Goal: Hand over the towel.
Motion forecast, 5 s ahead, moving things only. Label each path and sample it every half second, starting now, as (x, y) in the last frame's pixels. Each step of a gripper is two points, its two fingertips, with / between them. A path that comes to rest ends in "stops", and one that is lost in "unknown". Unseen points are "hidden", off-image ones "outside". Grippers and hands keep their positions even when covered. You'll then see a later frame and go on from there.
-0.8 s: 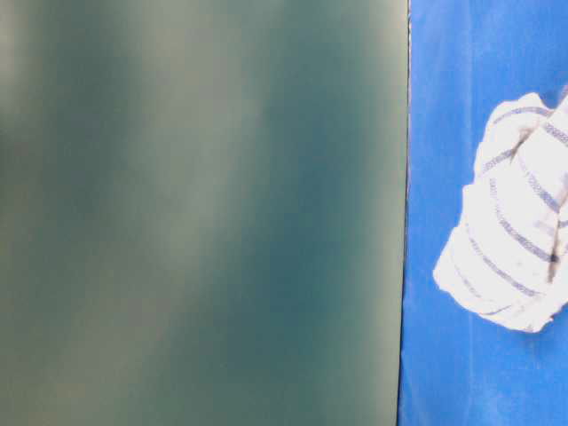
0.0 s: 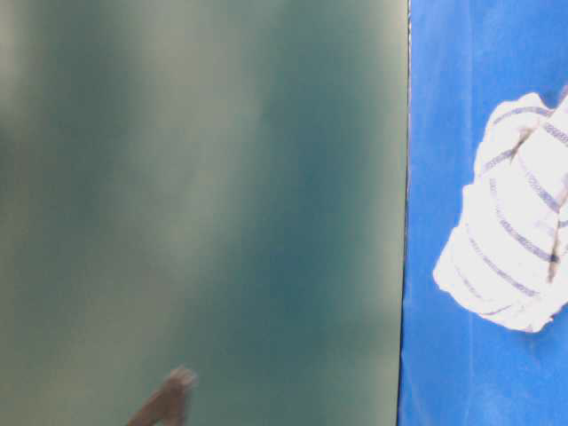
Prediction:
white towel with blue stripes: (515, 217) (515, 217) (521, 217) (408, 212) (210, 202) (150, 214) (170, 221) (180, 271) (185, 319) (191, 312) (154, 239)
left gripper: (190, 376)/(180, 370) (400, 292)/(375, 284) (494, 286)/(480, 278) (395, 276)/(391, 271) (158, 263)/(163, 261) (84, 278)/(90, 276) (100, 278)/(105, 277) (103, 277)/(108, 276) (100, 277)/(106, 275) (103, 275)/(107, 273) (90, 298)/(74, 305)
right gripper: outside outside outside outside outside outside (138, 130)/(162, 133) (166, 235)/(190, 208) (196, 340)/(218, 286) (212, 328)/(217, 306) (180, 237)/(187, 225)

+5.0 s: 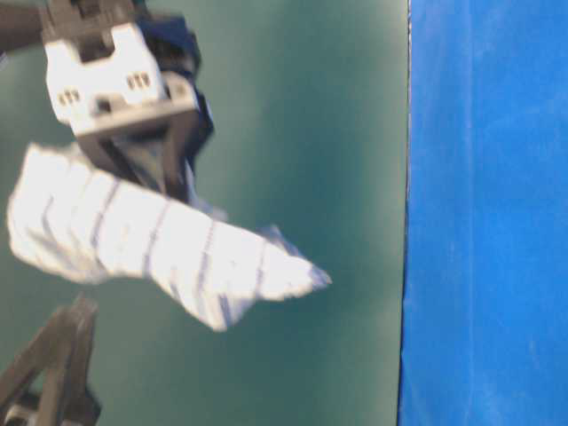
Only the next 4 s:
white towel with blue stripes: (151, 233) (137, 124) (279, 172) (377, 187) (476, 202) (495, 217) (504, 231) (512, 245) (513, 247)
left gripper: (89, 300)/(71, 308) (45, 403)/(34, 398) (52, 397)/(41, 393) (55, 396)/(44, 391) (59, 394)/(48, 389) (60, 393)/(49, 388) (61, 392)/(50, 387) (61, 391)/(50, 386) outside
right gripper: (177, 229)/(185, 217) (155, 109)/(163, 102) (305, 161)/(306, 154) (423, 170)/(418, 167) (541, 179)/(530, 180) (423, 145)/(419, 150) (272, 105)/(275, 113) (121, 65)/(132, 77) outside

